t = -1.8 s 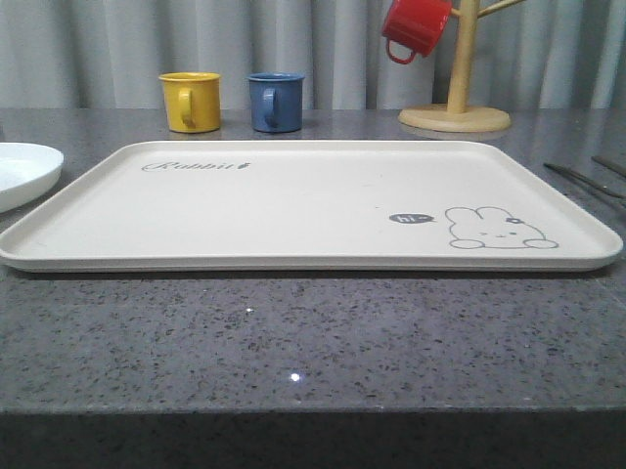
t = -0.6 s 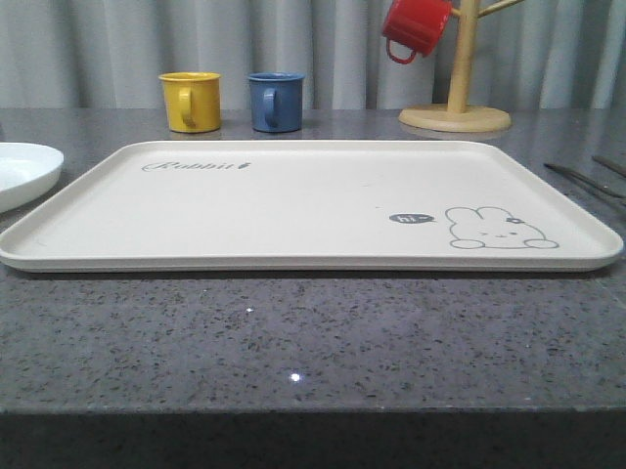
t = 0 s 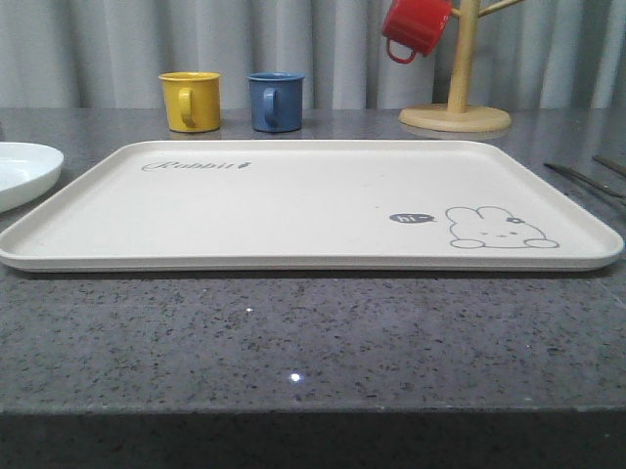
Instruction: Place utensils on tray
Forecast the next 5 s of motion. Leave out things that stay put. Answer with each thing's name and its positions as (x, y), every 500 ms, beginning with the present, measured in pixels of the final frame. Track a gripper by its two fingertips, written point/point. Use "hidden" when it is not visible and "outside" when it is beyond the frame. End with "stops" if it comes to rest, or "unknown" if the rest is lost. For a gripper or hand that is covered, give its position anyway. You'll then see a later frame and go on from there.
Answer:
white plate: (26, 175) (26, 175) (26, 175) (26, 175) (26, 175) (36, 141) (120, 116) (200, 145) (205, 172) (209, 200) (209, 201)
robot's left gripper: outside outside outside outside outside outside (10, 62)/(12, 62) (137, 131)/(138, 130) (122, 143)/(153, 134) outside outside

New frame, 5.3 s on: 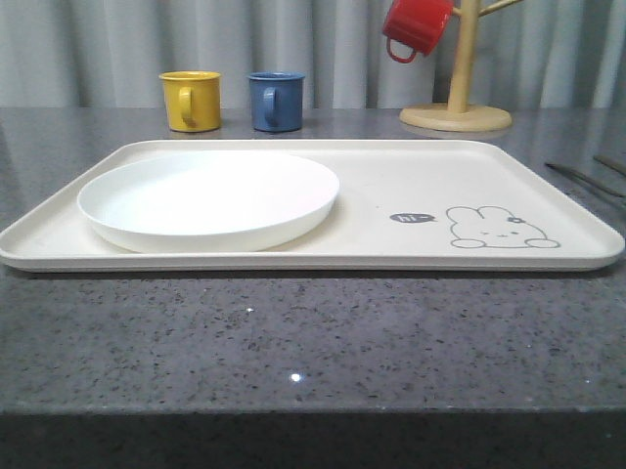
metal fork: (589, 182) (589, 182) (589, 182) (583, 177) (440, 124) (426, 160) (413, 197) (411, 204) stops
pair of metal chopsticks: (611, 165) (611, 165) hidden hidden (611, 165) (611, 165) (611, 165) (611, 165) (611, 165) (609, 165) (577, 171)
robot's right gripper: outside (619, 151)/outside (587, 190)/outside (615, 190)/(624, 190) (436, 100)/(445, 100) (396, 187)/(405, 188) (395, 120)/(441, 119) (574, 8)/outside outside outside outside

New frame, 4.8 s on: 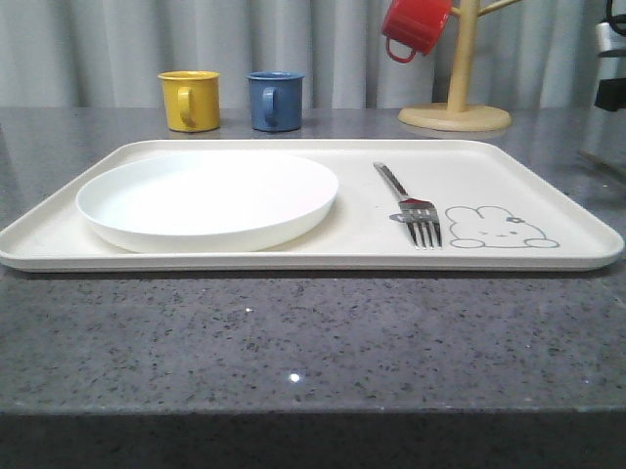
pair of metal chopsticks: (604, 164) (530, 182) (457, 199) stops
robot's right gripper: outside (500, 167)/(519, 171) (455, 190)/(489, 199) outside outside outside outside outside (517, 125)/(525, 127) (491, 167)/(499, 169) (495, 171)/(530, 177)

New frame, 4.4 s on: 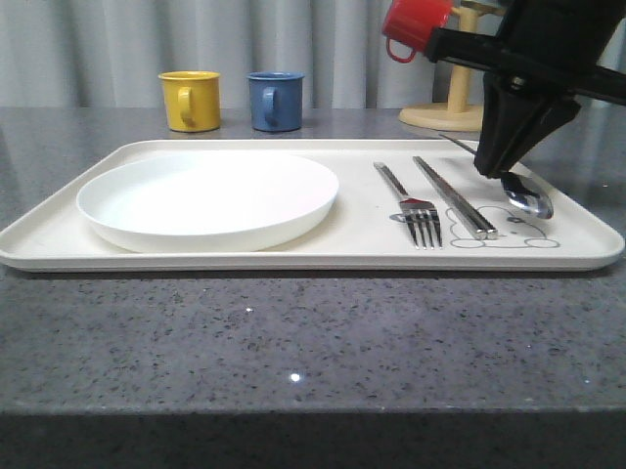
metal spoon: (509, 180) (512, 186) (515, 193) (518, 199) stops
robot's right gripper: (491, 156)/(499, 159) (488, 178)/(517, 184) (516, 67)/(554, 70) outside outside outside outside outside stops

